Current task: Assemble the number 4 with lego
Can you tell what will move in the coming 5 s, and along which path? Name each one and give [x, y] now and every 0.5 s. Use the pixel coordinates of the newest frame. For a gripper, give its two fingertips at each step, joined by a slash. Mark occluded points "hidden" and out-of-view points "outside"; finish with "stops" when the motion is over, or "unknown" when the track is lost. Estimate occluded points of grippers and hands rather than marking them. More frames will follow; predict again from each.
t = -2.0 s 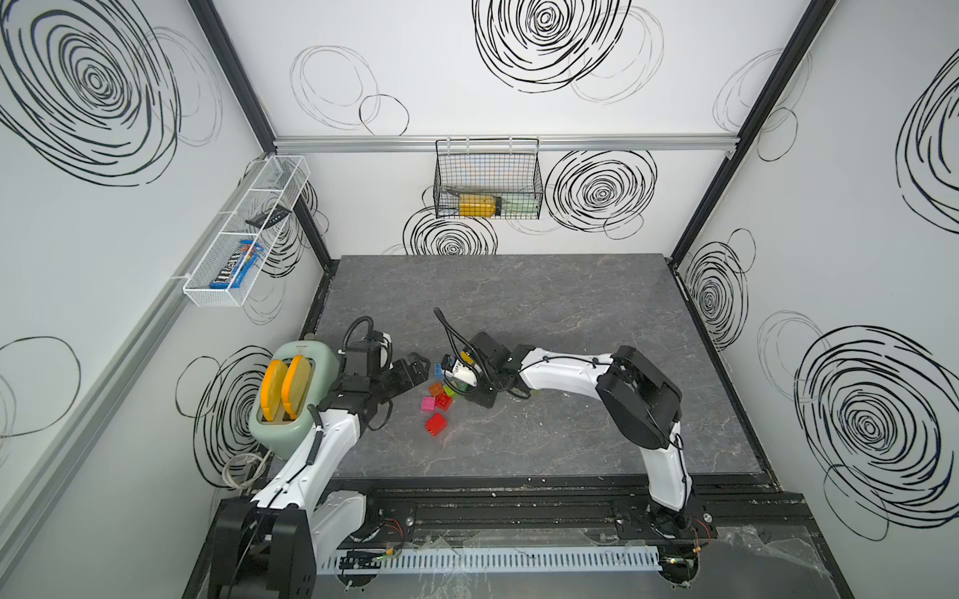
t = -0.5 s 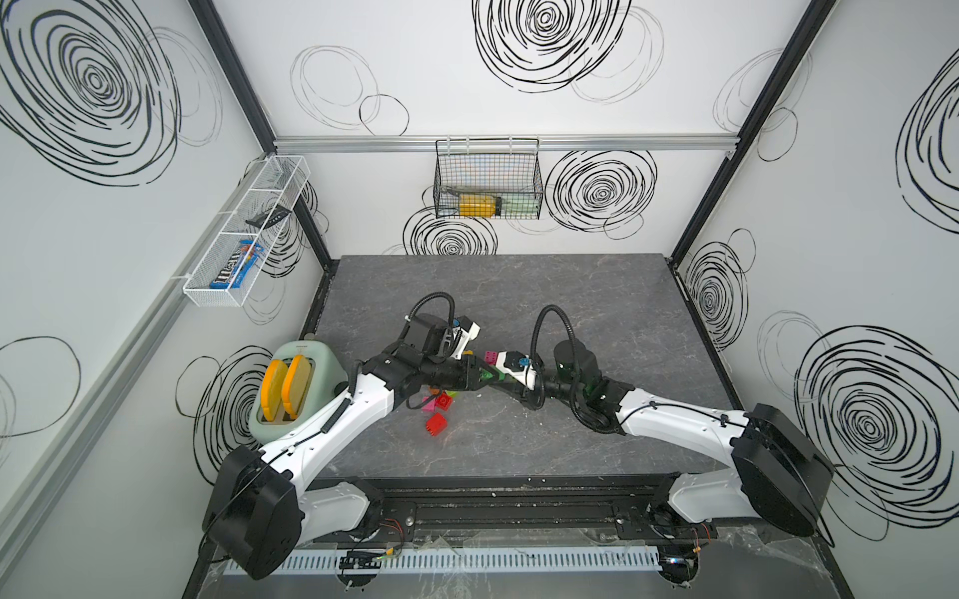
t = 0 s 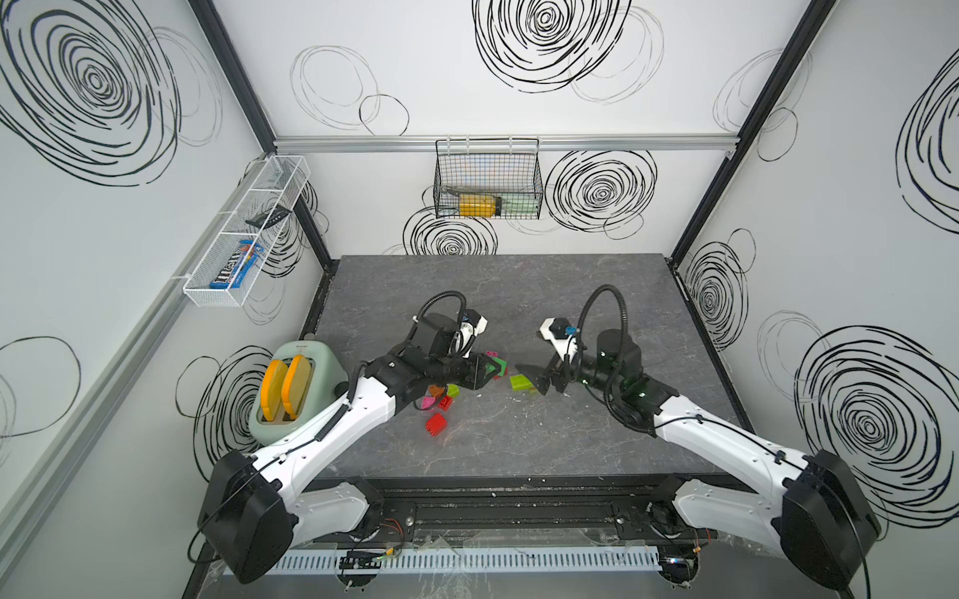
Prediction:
left gripper: [494, 358]/[496, 374] [548, 382]/[535, 398] [566, 380]/[548, 394] [551, 373]/[535, 382] stops
right gripper: [518, 365]/[539, 392] [581, 347]/[587, 368] [589, 349]/[593, 370] [584, 352]/[590, 373] stops

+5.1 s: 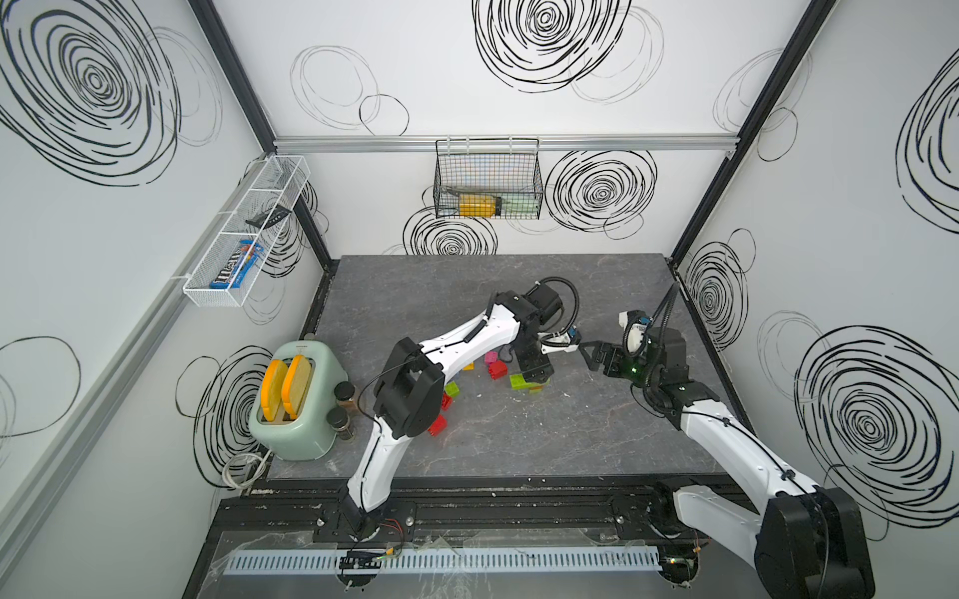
small pink brick: [491, 358] [491, 358] [491, 358] hidden hidden hidden [541, 335] hidden hidden hidden hidden
left gripper: [551, 373]/[532, 382] [506, 331]/[491, 356] [452, 348]/[446, 377] [435, 359]/[432, 387] [433, 361]/[430, 389] [422, 358]/[425, 382] [467, 372]/[463, 394] [494, 367]/[491, 393] [496, 367]/[493, 392] [498, 372]/[494, 398] [507, 383]/[498, 406]
right gripper: [580, 346]/[590, 368] [529, 343]/[545, 364] [488, 348]/[504, 359] [481, 356]/[497, 361] [482, 357]/[499, 361] [489, 347]/[506, 351] [533, 333]/[546, 343] [529, 355]/[546, 361] [530, 363]/[547, 369] stops

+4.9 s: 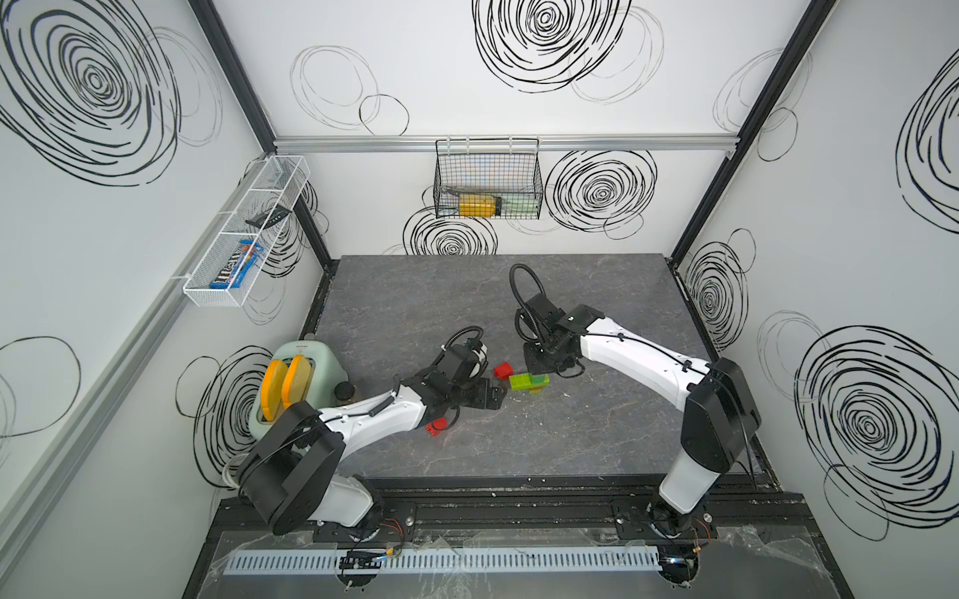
small red brick: [436, 424] [436, 424] [436, 424] [436, 424] [436, 424] [436, 424] [436, 424] [437, 427] [468, 422] hidden hidden
left gripper: [508, 383]/[499, 407] [501, 380]/[494, 401] [501, 381]/[494, 402] [502, 382]/[494, 403] [502, 383]/[494, 404] [472, 374]/[471, 396] [442, 364]/[448, 388] [448, 401]/[450, 425] [484, 395]/[486, 422] [497, 419]/[493, 441] [495, 422]/[488, 443]
right gripper: [527, 368]/[545, 373] [526, 373]/[545, 376] [525, 372]/[545, 375] [526, 373]/[547, 376] [530, 380]/[554, 383] [536, 354]/[548, 369] [541, 328]/[541, 355] [557, 322]/[562, 350] [547, 333]/[557, 362] stops

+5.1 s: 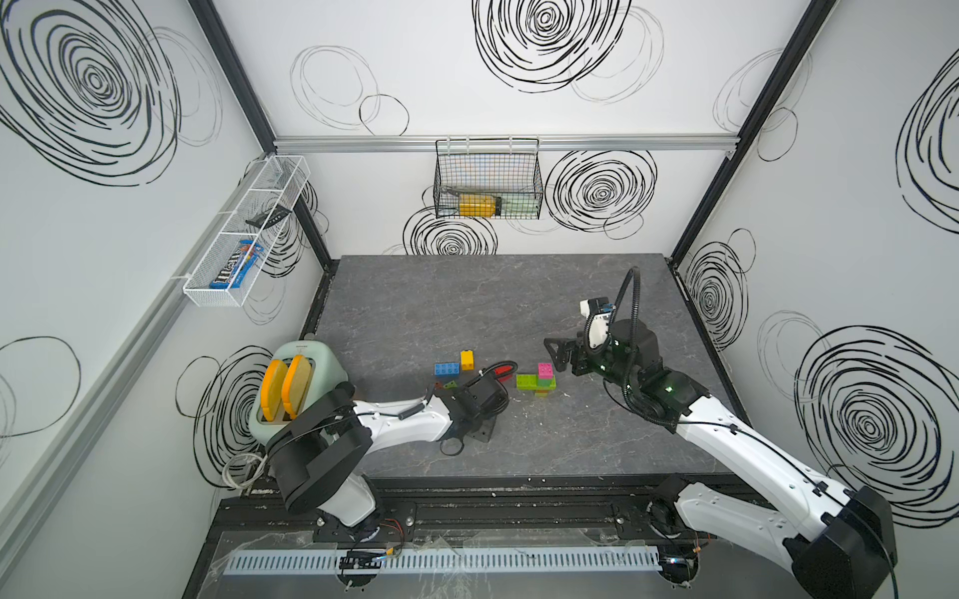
small red brick: hidden hidden [472, 334] [474, 308] [469, 308] [468, 307] [472, 359] hidden hidden [491, 397] [492, 396]
left gripper: [494, 421]/[487, 442] [493, 397]/[487, 418] [477, 322]/[471, 345] [472, 292]/[469, 317] [465, 292]/[464, 319] [462, 292]/[462, 319] [423, 322]/[421, 344] [418, 352]/[429, 370] [431, 368]/[440, 389] [449, 379]/[454, 403] [465, 386]/[465, 412]
right gripper: [544, 340]/[559, 370] [539, 347]/[555, 378] [509, 358]/[530, 393] [486, 330]/[491, 363] [482, 306]/[466, 334] [477, 304]/[465, 325] [470, 350]/[475, 370] [482, 389]/[493, 406] [485, 391]/[495, 407] [485, 393]/[499, 405] [499, 381]/[513, 396]

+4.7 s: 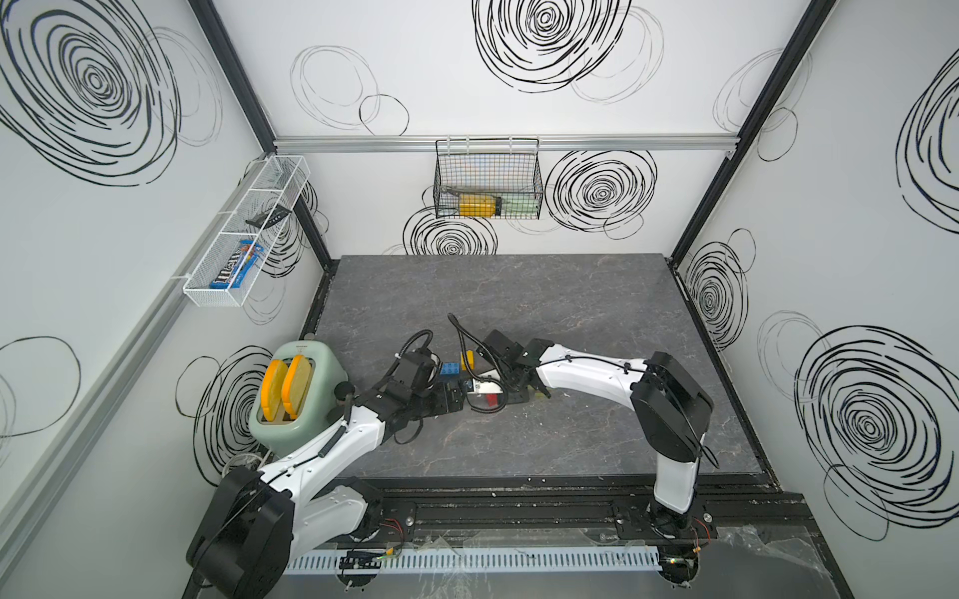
small red brick: [491, 397] [492, 396] [493, 395] [493, 394] [493, 394] [493, 394] [493, 388] [492, 378] [490, 365] [495, 362] [499, 365]
left gripper: [457, 382]/[460, 407] [470, 389]/[468, 415] [483, 397]/[475, 423] [493, 403]/[480, 430] [491, 406]/[477, 431] [486, 389]/[496, 404] [486, 382]/[498, 396] [484, 374]/[497, 386] [483, 364]/[498, 370] [488, 361]/[502, 368] [491, 363]/[505, 371]
right gripper: [485, 394]/[501, 403] [507, 372]/[522, 392] [529, 351]/[543, 380] [546, 333]/[560, 370] [542, 331]/[556, 365] [542, 326]/[555, 361] [539, 341]/[553, 374] [533, 363]/[547, 393] [529, 371]/[540, 400] stops

